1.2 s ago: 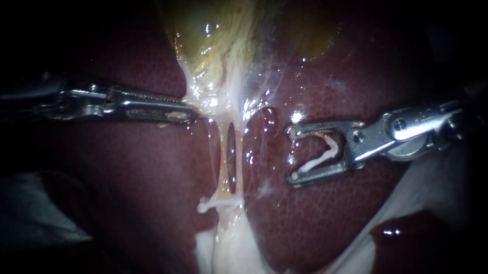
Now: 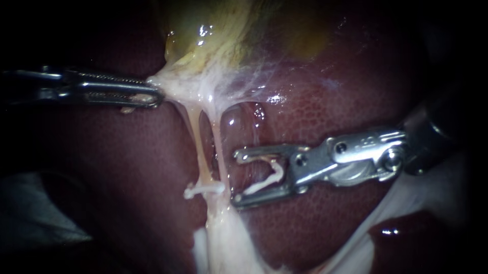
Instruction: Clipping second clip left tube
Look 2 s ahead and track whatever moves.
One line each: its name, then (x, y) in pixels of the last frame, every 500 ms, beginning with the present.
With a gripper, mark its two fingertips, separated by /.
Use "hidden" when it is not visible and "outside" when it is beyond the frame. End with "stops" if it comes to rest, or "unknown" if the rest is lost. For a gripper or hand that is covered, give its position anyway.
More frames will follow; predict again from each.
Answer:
white surgical clip: (261, 174) (243, 181) (222, 188) (201, 200) (195, 207)
closed white surgical clip: (204, 190) (204, 189) (204, 190) (197, 199) (192, 205)
right gripper: (236, 155)/(233, 202) (221, 162)/(216, 206) (202, 170)/(197, 211) (177, 183)/(176, 224) (168, 192)/(168, 232)

